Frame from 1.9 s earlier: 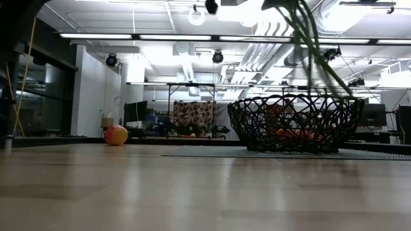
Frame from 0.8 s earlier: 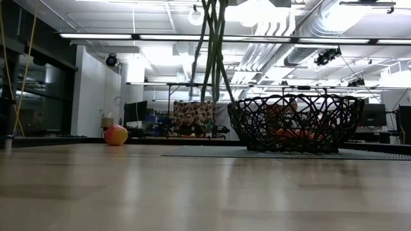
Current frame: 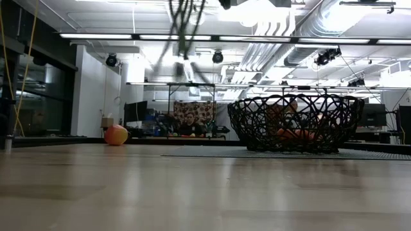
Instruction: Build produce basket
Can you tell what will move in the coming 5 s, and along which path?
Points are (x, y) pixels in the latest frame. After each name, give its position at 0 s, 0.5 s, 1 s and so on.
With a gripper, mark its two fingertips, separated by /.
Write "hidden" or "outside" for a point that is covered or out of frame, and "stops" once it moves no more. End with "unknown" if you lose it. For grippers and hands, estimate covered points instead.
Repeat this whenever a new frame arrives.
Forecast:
bundle of long green beans: (183, 22) (181, 25) (169, 30) (153, 35) (156, 35) (160, 35) (166, 33) (202, 24) (263, 14) (303, 21) (317, 39)
robot's left gripper: outside outside outside outside outside outside outside outside outside outside (270, 37)/(271, 36)
robot's right gripper: outside (167, 2)/(177, 17) (153, 19)/(166, 32) (142, 10)/(155, 27) (142, 14)/(153, 28) (144, 15)/(150, 21) (146, 19)/(147, 20) (181, 24)/(181, 24) (249, 24)/(249, 24) (306, 35)/(306, 35) (304, 43)/(304, 43)

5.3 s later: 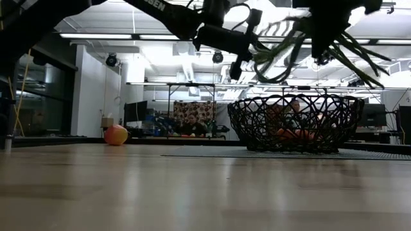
bundle of long green beans: (315, 51) (306, 70) (301, 88) (298, 98) (297, 100) (297, 101) (297, 100) (298, 97) (296, 99) (297, 100) (297, 109)
robot's left gripper: (273, 53)/(273, 52) (263, 70)/(264, 70) (267, 93)/(267, 93) (257, 103)/(258, 103) (255, 106)/(256, 105) (252, 107)/(257, 103) (248, 109)/(259, 101) (251, 98)/(261, 88) (246, 98)/(257, 91) (245, 93)/(255, 85) (247, 53)/(254, 40)
robot's right gripper: (316, 58)/(316, 58) (315, 81)/(315, 81) (316, 97)/(316, 97) (319, 108)/(319, 108) (317, 108)/(317, 108) (316, 108)/(316, 108) (315, 108)/(315, 108) (315, 108)/(315, 108) (315, 108)/(314, 108) (313, 108)/(313, 108) (316, 112)/(316, 112)

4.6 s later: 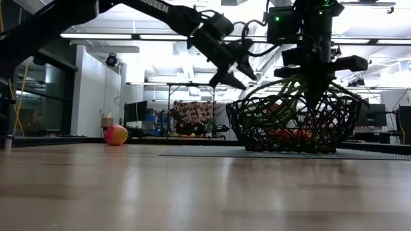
bundle of long green beans: (297, 100) (297, 111) (296, 119) (294, 121) (293, 123) (292, 124) (291, 125) stops
robot's left gripper: (245, 87)/(255, 79) (248, 47)/(255, 34) stops
robot's right gripper: (311, 109)/(311, 109) (315, 112)/(315, 112) (306, 119)/(306, 119) (310, 122)/(310, 122) (312, 124)/(312, 124) (311, 132)/(311, 132) (317, 133)/(317, 133) (318, 133)/(315, 133) (326, 132)/(305, 133) (319, 122)/(296, 122) (327, 114)/(303, 116)

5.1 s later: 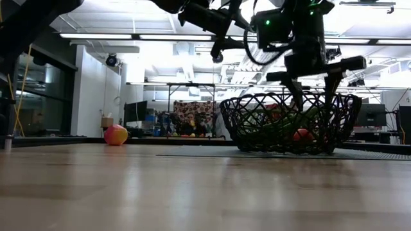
robot's left gripper: (247, 45)/(255, 32) (237, 38)/(244, 24) (209, 3)/outside outside outside outside outside outside (134, 4)/(134, 4) stops
robot's right gripper: (327, 110)/(303, 111) (325, 84)/(306, 84) (298, 32)/(295, 38) (278, 4)/(277, 18) outside/(275, 6) outside/(275, 4) outside/(275, 4) (339, 6)/(332, 31) outside outside outside

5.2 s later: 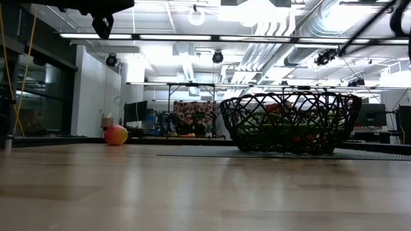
dark green cucumber: hidden hidden hidden hidden hidden hidden hidden (378, 68) (258, 22) (245, 9) (250, 15)
robot's left gripper: (134, 4)/(134, 4) (135, 5)/(135, 5) (135, 5)/(135, 5) (135, 6)/(135, 6) (135, 6)/(135, 6) (135, 6)/(135, 6) (135, 6)/(135, 6) outside outside outside outside
robot's right gripper: outside outside outside outside outside outside outside (401, 37)/(387, 72) (231, 6)/(236, 27) outside/(229, 13) outside/(229, 11)

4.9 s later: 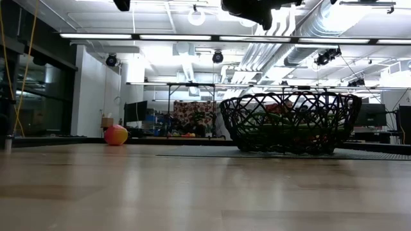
dark green cucumber: (245, 8) (272, 42) (267, 108) (266, 112) (265, 117) (265, 120) stops
robot's right gripper: outside/(229, 11) (252, 47)/(263, 57) (261, 115)/(274, 115) (260, 132)/(274, 130) (256, 132)/(273, 130) (254, 132)/(275, 130) (264, 102)/(282, 103) (267, 39)/(277, 58) outside/(259, 8) outside outside

